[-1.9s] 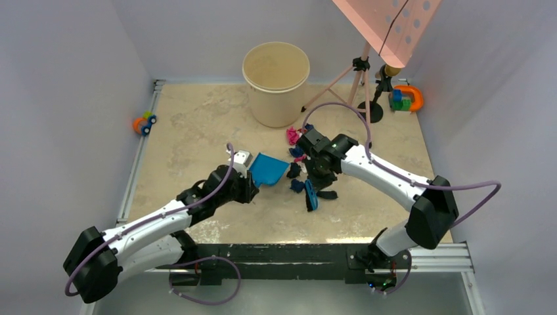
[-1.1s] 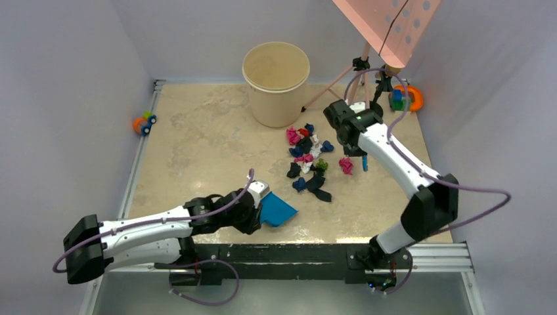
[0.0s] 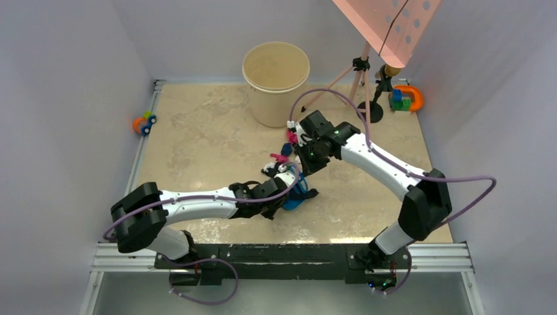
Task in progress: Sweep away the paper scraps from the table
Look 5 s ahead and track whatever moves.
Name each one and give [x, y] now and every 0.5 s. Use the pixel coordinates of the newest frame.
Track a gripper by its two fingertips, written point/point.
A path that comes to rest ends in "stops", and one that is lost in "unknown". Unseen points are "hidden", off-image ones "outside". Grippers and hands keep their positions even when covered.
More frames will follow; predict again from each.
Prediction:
blue dustpan: [292, 197] [292, 184] [292, 158] [285, 108] [283, 64] [285, 56] [260, 71] [220, 114] [216, 152] [241, 171] [265, 186]
blue hand brush: [300, 180] [322, 155] [359, 143] [362, 148] [358, 156] [351, 161] [316, 164] [269, 162] [269, 156] [292, 144] [335, 141]
green paper scrap: hidden hidden hidden [286, 165] [286, 165] [286, 165] [286, 165] [286, 165] [289, 165] [297, 164] [298, 163]
long black paper scrap: [305, 193] [305, 182] [309, 155] [299, 99] [298, 56] hidden hidden hidden hidden hidden hidden
black paper scrap: [271, 171] [271, 171] hidden [272, 171] [272, 171] [272, 171] [272, 171] [272, 171] [278, 171] [294, 171] [295, 171]
navy paper scrap: hidden hidden [292, 163] [282, 110] [280, 65] [278, 60] [251, 76] [220, 97] hidden hidden hidden
crumpled pink paper scrap: hidden [297, 178] [298, 152] [288, 115] hidden hidden hidden hidden hidden hidden hidden
robot's left gripper: [271, 206]/[275, 209] [272, 195]/[276, 198] [272, 175]/[277, 178] [267, 122]/[272, 124] [270, 89]/[274, 88] [280, 80]/[282, 77] [272, 83]/[274, 80] [212, 143]/[217, 142] [203, 175]/[208, 173] [231, 189]/[235, 189] [248, 202]/[252, 203]
robot's right gripper: [306, 174]/[306, 173] [332, 156]/[332, 156] [365, 149]/[365, 149] [368, 154]/[369, 154] [366, 163]/[367, 163] [362, 167]/[362, 167] [330, 174]/[330, 174] [274, 157]/[275, 157] [280, 157]/[281, 157] [300, 146]/[301, 146] [340, 130]/[341, 129]

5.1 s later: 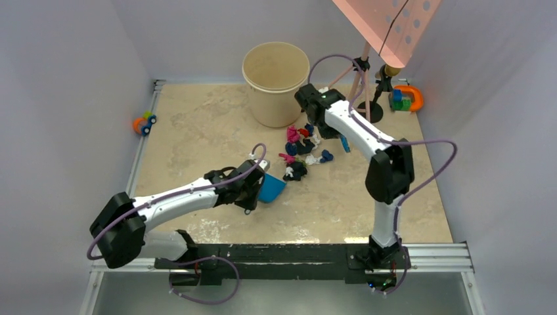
blue dustpan: [269, 189] [284, 190] [289, 184] [286, 180] [285, 170] [281, 123] [281, 72] [279, 62] [279, 41] [279, 34] [246, 79]
blue hand brush: [342, 140] [325, 151] [296, 169] [304, 160] [346, 135] [350, 142] [352, 143] [350, 146] [346, 147] [341, 147] [322, 142]
navy paper scrap: [326, 157] [324, 157] hidden [299, 190] [303, 193] stops
navy paper scrap: [291, 149] [291, 149] [268, 147] [268, 147] hidden [268, 147] stops
thin pink paper scrap: [286, 157] [286, 157] hidden hidden hidden [265, 165] stops
green paper scrap: [298, 163] [298, 163] hidden [286, 169] [285, 158] [282, 111] [281, 58] [276, 61] [271, 80] [269, 88] [269, 88]
black paper scrap: [295, 171] [297, 171] hidden [282, 176] [280, 167] [275, 122] [273, 71] [272, 67] hidden hidden hidden
black paper scrap: [305, 147] [303, 148] hidden hidden hidden [278, 157] stops
navy paper scrap: hidden hidden hidden hidden hidden [271, 104] [270, 63] [268, 61] hidden hidden hidden
white paper scrap: [315, 140] hidden hidden hidden hidden [284, 166] stops
white paper scrap: [312, 160] [312, 159] [292, 176] [293, 177] [292, 168] [288, 121] [288, 67] [285, 58] hidden hidden hidden
robot's left gripper: [251, 203]/[255, 205] [264, 202]/[268, 204] [268, 197]/[272, 199] [265, 190]/[269, 193] [264, 184]/[267, 186] [261, 145]/[265, 147] [264, 86]/[269, 88] [273, 83]/[275, 80] [278, 58]/[277, 54] [277, 58]/[276, 54] [245, 92]/[248, 91]
robot's right gripper: [340, 135]/[341, 135] [320, 147]/[321, 147] [300, 165]/[301, 165] [310, 159]/[310, 159] [350, 137]/[351, 137] [355, 147]/[356, 147] [358, 147]/[358, 147] [356, 152]/[357, 152] [352, 154]/[353, 154] [347, 153]/[348, 153] [330, 151]/[331, 151]

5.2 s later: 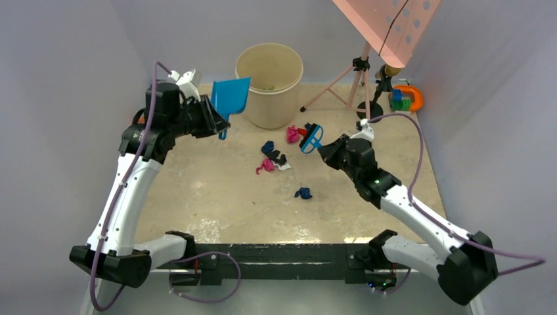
blue dustpan: [230, 101] [213, 134] [206, 137] [206, 137] [209, 137] [209, 137] [215, 140] [224, 144] [227, 145] stops
blue hand brush: [312, 139] [303, 126] [304, 132] [300, 141] [265, 134] [276, 147] [295, 149] [292, 140] [292, 140] [307, 142] [302, 168]
large pink paper scrap: [292, 135] [293, 136] [301, 144] [311, 153] [312, 153] [312, 153] [314, 154] stops
red paper scrap: [302, 132] [302, 133] [302, 133] hidden [318, 143] hidden hidden hidden hidden hidden hidden
small navy paper scrap: [309, 129] [309, 129] hidden [319, 135] hidden hidden hidden hidden hidden [319, 135] [319, 135]
navy paper scrap: [268, 147] [268, 147] [268, 147] [268, 147] [268, 147] [276, 140] [280, 136] [281, 136] hidden hidden [302, 142]
thin pink paper scrap: [265, 165] [265, 165] [265, 165] [265, 165] [265, 165] [279, 162] [293, 162] [298, 163] stops
black paper scrap: [278, 157] [278, 157] [278, 157] [278, 157] [278, 157] [290, 156] [299, 154] stops
white paper scrap: [284, 166] [284, 166] [284, 166] [284, 166] [284, 166] [288, 167] [302, 168] [309, 169] [309, 169] [309, 169] hidden
robot's left gripper: [225, 125]/[229, 124] [204, 159]/[208, 158] [199, 160]/[204, 159] [201, 160]/[206, 159] [203, 160]/[207, 159] [202, 160]/[207, 159] [203, 160]/[208, 159] [218, 165]/[222, 164] stops
robot's right gripper: [320, 149]/[321, 149] [314, 131]/[314, 132] [306, 134]/[306, 135] [332, 146]/[332, 147] [280, 135]/[281, 135] [277, 160]/[278, 160] [306, 151]/[306, 152] [313, 133]/[313, 133] [289, 139]/[290, 139] [315, 145]/[316, 145] [302, 162]/[303, 162]

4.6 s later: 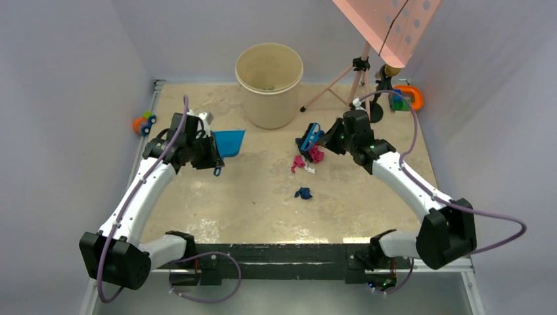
blue dustpan: [227, 145] [228, 146] [228, 146] [232, 148] [254, 165] [273, 190] [286, 189] [292, 181] stops
blue hand brush: [312, 137] [299, 179] [311, 189] [316, 155] [333, 130] [323, 132] [319, 136] [300, 149] [301, 144] [328, 143] [308, 153]
large pink paper scrap: [316, 155] [316, 155] [316, 155] hidden [316, 155] [316, 155] [316, 155] [314, 164] [313, 164] [311, 165] [306, 169]
navy paper scrap: [303, 193] [303, 193] [303, 193] [306, 175] [310, 174] [310, 174] [310, 174] [321, 180] [323, 185] stops
thin pink paper scrap: [298, 163] [298, 163] [298, 163] [298, 163] [298, 163] [298, 163] [299, 162] [302, 174] [299, 177] stops
black paper scrap: [305, 154] [303, 153] [303, 153] [303, 153] [303, 153] [303, 153] [304, 153] [306, 166] [300, 167] [298, 168] hidden
white paper scrap: [309, 169] hidden [309, 169] [312, 166] [313, 166] [313, 166] [313, 166] [319, 174] stops
robot's left gripper: [219, 165]/[223, 164] [219, 165]/[223, 164] [219, 165]/[224, 165] [221, 166]/[225, 166] [237, 182]/[242, 183] [255, 202]/[259, 204] [266, 202]/[270, 204] [274, 190]/[277, 192] stops
robot's right gripper: [319, 142]/[320, 142] [300, 177]/[301, 177] [322, 193]/[322, 193] [320, 161]/[321, 161] [338, 130]/[339, 130] [331, 128]/[331, 127] [323, 132]/[324, 131] [302, 150]/[302, 149] [304, 144]/[304, 144] [333, 142]/[333, 142] [314, 151]/[315, 150]

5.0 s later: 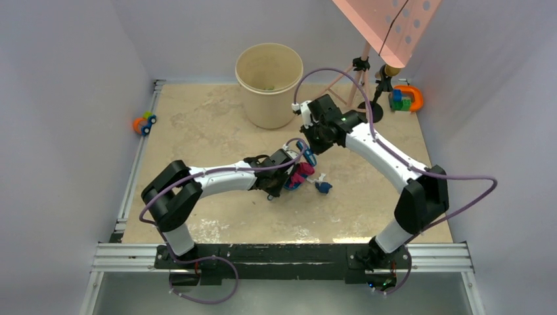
blue dustpan: [294, 178] [291, 170] [288, 147] [291, 108] [288, 77] [283, 66] [283, 55] [282, 61] [285, 64] [288, 125] [292, 158]
blue hand brush: [307, 153] [334, 135] [346, 129] [342, 139] [340, 143] [339, 147] [339, 148] [338, 149] [343, 144] [351, 129] [324, 131]
navy paper scrap: hidden hidden hidden [286, 102] [284, 81] [274, 69] hidden hidden hidden hidden hidden
thin pink paper scrap: [297, 178] [293, 170] [291, 145] [295, 104] [293, 72] [271, 62] hidden hidden hidden hidden hidden
black paper scrap: hidden hidden [285, 129] [288, 96] [283, 64] hidden hidden hidden hidden hidden hidden
robot's left gripper: [274, 190]/[278, 192] [270, 184]/[274, 186] [267, 162]/[271, 164] [269, 124]/[274, 126] [272, 99]/[276, 99] [279, 83]/[281, 80] [283, 73]/[283, 69] [281, 83]/[281, 79] [277, 72]/[280, 70] [271, 158]/[275, 160] [273, 176]/[277, 178]
robot's right gripper: [314, 150]/[315, 150] [339, 138]/[340, 138] [353, 138]/[354, 138] [347, 143]/[348, 143] [346, 150]/[347, 150] [345, 155]/[346, 155] [346, 155]/[347, 155] [345, 156]/[346, 156] [348, 155]/[349, 155] [370, 143]/[370, 143] [329, 143]/[330, 143]

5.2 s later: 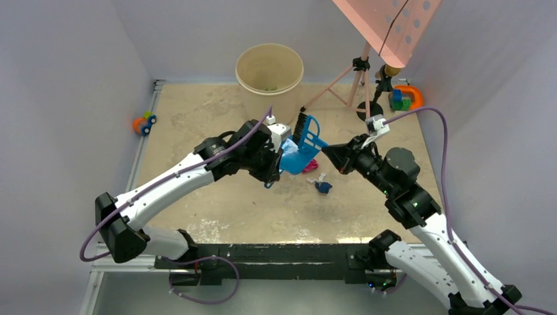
blue dustpan: [294, 158] [294, 159] [288, 168] [281, 184] [282, 190] [287, 197] [292, 192] [294, 187] [292, 190] [295, 197] [297, 196]
blue hand brush: [309, 135] [316, 141] [327, 143] [327, 150] [314, 156] [331, 142] [334, 157] [301, 161] [343, 167] [334, 178] [307, 176]
large pink paper scrap: [308, 165] [308, 165] [308, 165] [310, 165] [315, 165] [316, 165] [316, 166] [293, 180] [316, 171] [316, 171] hidden
navy paper scrap: [323, 186] [323, 186] [323, 186] [323, 186] [323, 186] [323, 186] [323, 186] [323, 186] [323, 186] [320, 187] [302, 191]
robot's left gripper: [275, 175]/[278, 178] [273, 171]/[277, 173] [265, 181]/[269, 183] [259, 193]/[263, 196] [262, 200]/[265, 203] [268, 206]/[271, 208] [273, 198]/[277, 201] [274, 192]/[277, 195] [271, 196]/[275, 199] [272, 204]/[275, 207] [273, 204]/[277, 207]
robot's right gripper: [324, 147]/[325, 147] [326, 155]/[327, 155] [349, 148]/[350, 148] [317, 150]/[318, 150] [313, 157]/[314, 157] [337, 142]/[338, 142] [331, 154]/[332, 153] [310, 158]/[311, 157] [344, 164]/[344, 164] [336, 173]/[337, 173] [309, 173]/[310, 173]

